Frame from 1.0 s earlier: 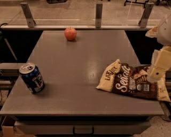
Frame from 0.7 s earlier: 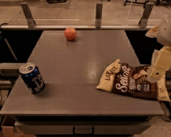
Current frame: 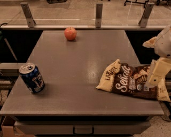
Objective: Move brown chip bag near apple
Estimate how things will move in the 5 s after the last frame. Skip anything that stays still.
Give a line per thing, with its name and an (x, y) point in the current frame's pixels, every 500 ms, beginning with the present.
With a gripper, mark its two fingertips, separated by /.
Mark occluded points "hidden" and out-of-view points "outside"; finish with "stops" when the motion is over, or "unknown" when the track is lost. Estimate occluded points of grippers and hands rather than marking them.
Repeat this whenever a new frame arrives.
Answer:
brown chip bag: (134, 81) (134, 81) (134, 81) (135, 78) (137, 70) (139, 61) (139, 56) (139, 52) (130, 45) (117, 37) (106, 34)
robot gripper: (149, 86)/(143, 45) (147, 95)/(140, 57) (146, 94)/(139, 63) (145, 88)/(140, 65) (146, 77)/(145, 58) (148, 66)/(150, 52) (148, 59)/(151, 48) (148, 56)/(151, 44) (140, 48)/(144, 37) (125, 40)/(128, 31) (114, 36)/(116, 28)

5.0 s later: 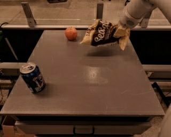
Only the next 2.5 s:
brown chip bag: (106, 34) (101, 33) (98, 35) (96, 36) stops
robot gripper: (114, 36)/(116, 28) (108, 35)/(110, 28) (105, 36)/(107, 29) (102, 39)/(105, 29) (98, 44)/(102, 28) (101, 42)/(106, 27)

